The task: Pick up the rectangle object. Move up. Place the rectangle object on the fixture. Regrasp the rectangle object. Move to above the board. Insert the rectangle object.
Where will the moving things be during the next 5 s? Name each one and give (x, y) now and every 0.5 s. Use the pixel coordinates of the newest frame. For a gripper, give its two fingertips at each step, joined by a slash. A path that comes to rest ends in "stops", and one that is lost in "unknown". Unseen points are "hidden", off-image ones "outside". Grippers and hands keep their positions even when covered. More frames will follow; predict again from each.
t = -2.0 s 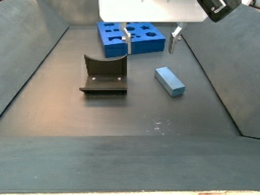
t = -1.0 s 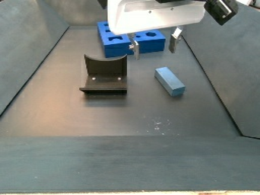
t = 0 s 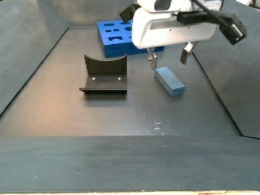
white two-finger gripper: (154, 70)/(183, 64) (154, 78)/(181, 72) (153, 86)/(179, 80) (160, 86)/(178, 81) (164, 85)/(177, 81) stops

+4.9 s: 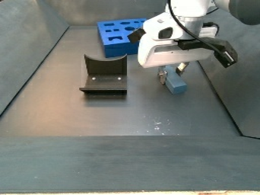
light blue rectangular block: (173, 79) (173, 78) (175, 72) (178, 66) (181, 54) (185, 39) (188, 21) (177, 18) (162, 19) (147, 20) (134, 23)
white two-finger gripper: (164, 84)/(177, 80) (164, 83)/(178, 79) (166, 77)/(180, 73) (168, 70)/(182, 67) (169, 58)/(184, 54) (172, 44)/(188, 39) (174, 26)/(192, 22) (164, 23)/(185, 21) (149, 23)/(171, 22) (134, 24)/(156, 23) (122, 27)/(145, 26)

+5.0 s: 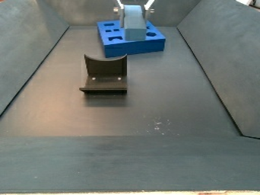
light blue rectangular block: (134, 23) (123, 24) (112, 23) (104, 32) (104, 58) (105, 69) stops
white two-finger gripper: (122, 27)/(145, 26) (111, 28)/(134, 28) (101, 27)/(123, 27) (94, 34)/(116, 34) (94, 56)/(114, 56) (95, 64)/(114, 64) (90, 65)/(119, 65) (84, 51)/(124, 51) (80, 34)/(121, 32) (83, 14)/(121, 10) (84, 10)/(121, 5)

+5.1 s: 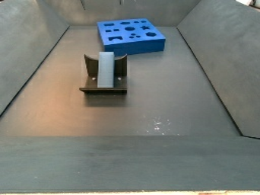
white two-finger gripper: (84, 10)/(121, 4) (84, 11)/(121, 5) (83, 11)/(122, 5) (82, 11)/(123, 4) (81, 10)/(122, 4) (81, 9)/(123, 4) (80, 7)/(122, 5) (81, 6)/(122, 5) (83, 14)/(123, 12) (87, 36)/(125, 33) (89, 55)/(124, 52)

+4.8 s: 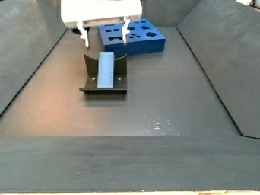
light blue rectangular block: (106, 70) (106, 70) (106, 70) (103, 65) (97, 46) (91, 21) (88, 4) hidden hidden hidden hidden
white two-finger gripper: (89, 49)/(125, 46) (89, 64)/(124, 61) (89, 66)/(122, 64) (94, 63)/(112, 61) (87, 43)/(107, 42) (80, 18)/(103, 18) outside outside outside outside outside

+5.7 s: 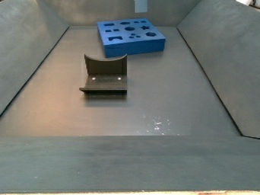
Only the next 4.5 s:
light blue rectangular block: (141, 0) (137, 1) (132, 1) (128, 6) (124, 6) (121, 3) (120, 2) (118, 2) (117, 6) (118, 5)
white two-finger gripper: outside outside outside (119, 6)/(134, 4) (116, 4)/(130, 3) outside outside outside (110, 5)/(123, 3) (111, 4)/(124, 1)

